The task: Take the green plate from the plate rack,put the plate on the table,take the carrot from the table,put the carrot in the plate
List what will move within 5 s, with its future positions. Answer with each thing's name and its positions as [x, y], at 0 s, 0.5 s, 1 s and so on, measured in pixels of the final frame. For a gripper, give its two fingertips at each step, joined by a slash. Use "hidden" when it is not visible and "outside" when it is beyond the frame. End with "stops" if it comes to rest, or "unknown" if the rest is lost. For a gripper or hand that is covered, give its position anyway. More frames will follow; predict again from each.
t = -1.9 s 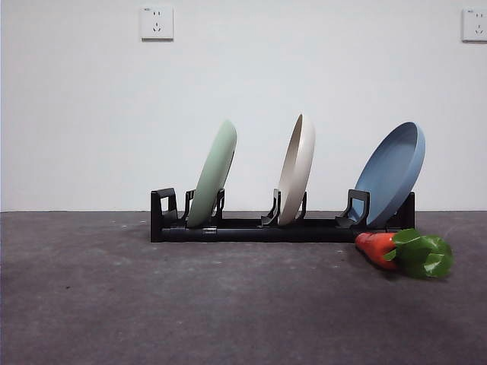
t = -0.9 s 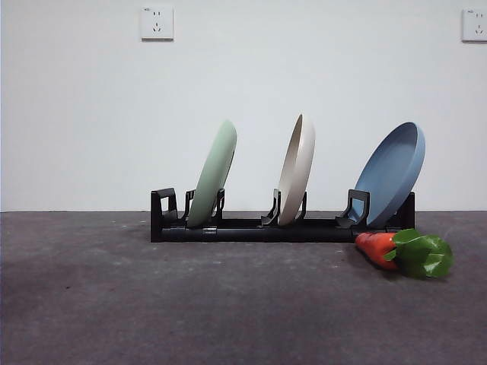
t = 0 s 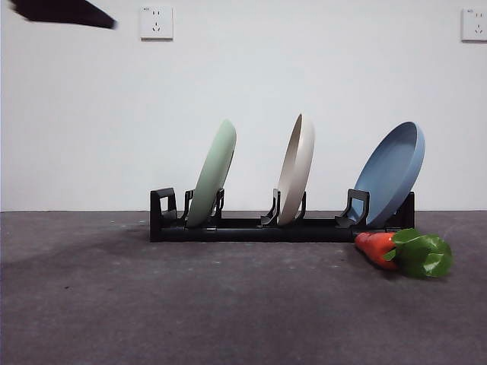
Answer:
green plate: [212, 173] [212, 173] [212, 173] [211, 146] [178, 62] [190, 123] [225, 253] [227, 262] stops
carrot with green leaves: [405, 253] [405, 253] [405, 253] [405, 253] [405, 253] [405, 253] [405, 253] [405, 253] [405, 253] [401, 254] [374, 220]
left gripper: [116, 26]/[148, 0] [200, 104]/[237, 81] [222, 137]/[232, 127] [228, 117]/[227, 112] [199, 16]/[195, 12] [218, 112]/[212, 105] [240, 278]/[237, 263] [232, 117]/[259, 115] outside outside outside
right gripper: outside outside outside outside outside outside outside [389, 150]/[462, 178] [359, 226]/[431, 232] [371, 245]/[414, 241] [352, 210]/[386, 205]

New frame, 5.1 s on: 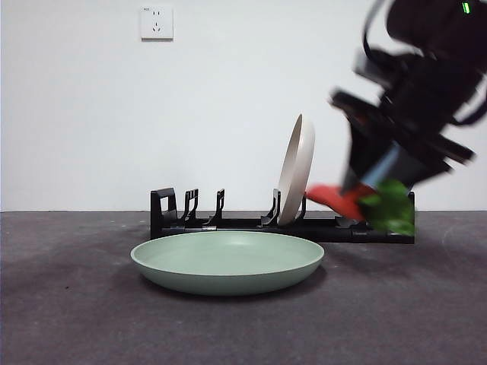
carrot with green leaves: [364, 206] [248, 247] [249, 254] stops
right gripper: [342, 194]/[377, 191] [226, 241]/[261, 236] [222, 233]/[266, 234] [214, 157]/[292, 187] outside outside outside outside outside outside outside

